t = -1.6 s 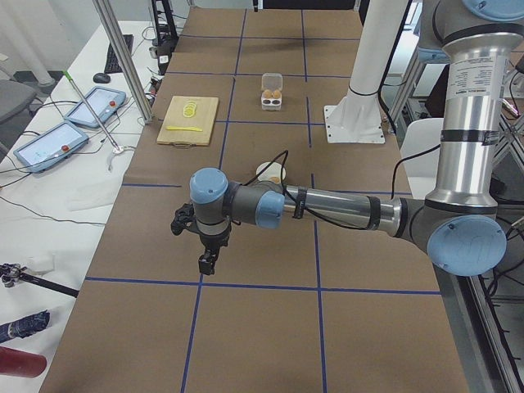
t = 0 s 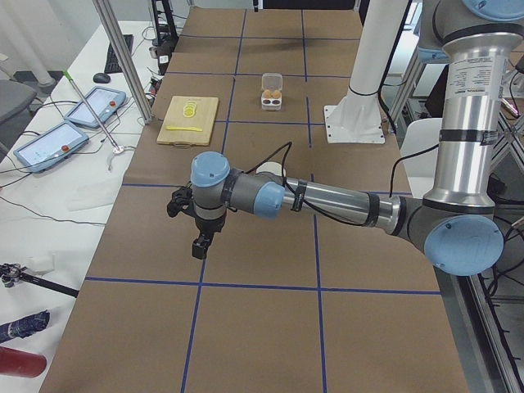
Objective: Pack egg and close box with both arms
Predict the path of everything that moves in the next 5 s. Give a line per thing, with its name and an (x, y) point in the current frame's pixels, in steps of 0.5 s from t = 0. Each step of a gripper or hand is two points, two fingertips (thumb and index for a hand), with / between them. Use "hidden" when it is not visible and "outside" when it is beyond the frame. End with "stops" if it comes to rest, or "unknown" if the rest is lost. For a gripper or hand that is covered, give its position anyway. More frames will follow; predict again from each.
brown egg: hidden hidden (273, 180) (273, 180) (273, 180) (273, 180) (273, 180) (273, 180) (273, 178) (273, 171) (272, 163)
hand on the left: outside outside outside outside outside outside outside outside (35, 13)/(40, 12) (59, 33)/(65, 32) (81, 52)/(88, 51)
hand on the right: outside outside outside outside outside outside outside outside (83, 55)/(88, 59) (94, 63)/(100, 68) (105, 71)/(111, 76)
robot's left gripper: (203, 255)/(217, 231) (204, 243)/(218, 221) (226, 202)/(235, 183) (252, 173)/(252, 157) (264, 173)/(262, 160) (271, 179)/(269, 168) (275, 182)/(273, 172) (277, 184)/(275, 174) (278, 184)/(276, 175) (277, 183)/(276, 177) (269, 170)/(269, 164)

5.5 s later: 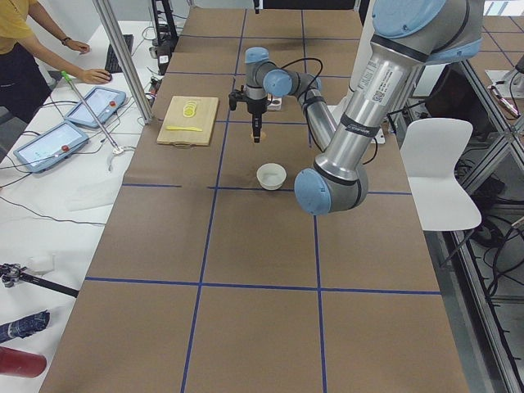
brown egg: (259, 136) (263, 115) (267, 95) (269, 91) (271, 92) (272, 94) (273, 95) (274, 96) (274, 98) stops
hand on the left: (81, 52)/(88, 52) (85, 46)/(92, 46) (89, 40)/(96, 41) (106, 38)/(113, 38) (121, 38)/(129, 38) (121, 41)/(129, 40) (121, 42)/(128, 42) (120, 43)/(127, 42) (117, 43)/(125, 43) (114, 45)/(122, 46) (108, 51)/(116, 52)
robot's left gripper: (257, 135)/(257, 129) (263, 106)/(265, 98) (266, 94)/(269, 87) (267, 93)/(269, 86) (269, 97)/(271, 90) (270, 98)/(273, 91) (273, 98)/(275, 91) (273, 98)/(275, 91) (273, 99)/(275, 92) (270, 101)/(274, 91) (270, 101)/(274, 88)

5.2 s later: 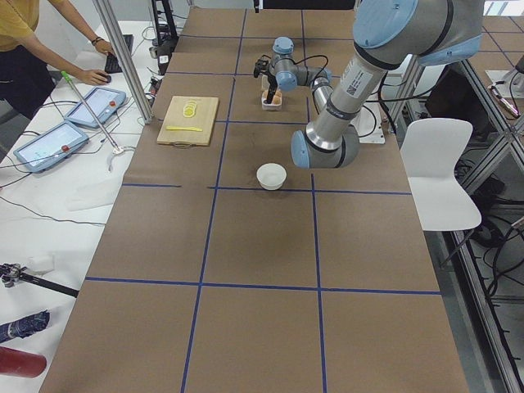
hand on the left: (106, 54)/(114, 55) (100, 49)/(109, 47) (90, 52)/(100, 50) (81, 57)/(90, 55) (72, 57)/(80, 57) (62, 49)/(69, 54) (30, 48)/(37, 52) outside outside outside outside
hand on the right: (104, 73)/(111, 77) (104, 73)/(111, 77) (104, 73)/(110, 77) (103, 73)/(110, 77) (95, 62)/(100, 68) (65, 33)/(66, 43) (25, 26)/(29, 34) outside outside outside outside
robot's left gripper: (269, 105)/(274, 91) (250, 114)/(256, 100) (225, 124)/(233, 109) (212, 137)/(223, 122) (211, 140)/(222, 125) (206, 148)/(219, 133) (195, 184)/(211, 167) (206, 230)/(221, 209) (211, 252)/(226, 229) (216, 271)/(229, 246) (219, 276)/(231, 250)
robot's right gripper: (257, 13)/(256, 9) (259, 22)/(259, 18) (264, 48)/(264, 48) (270, 73)/(270, 73) (279, 88)/(279, 88) (261, 65)/(262, 64) (251, 36)/(251, 31) (249, 11)/(247, 5) (254, 6)/(252, 0) (254, 4)/outside (256, 10)/(253, 4)

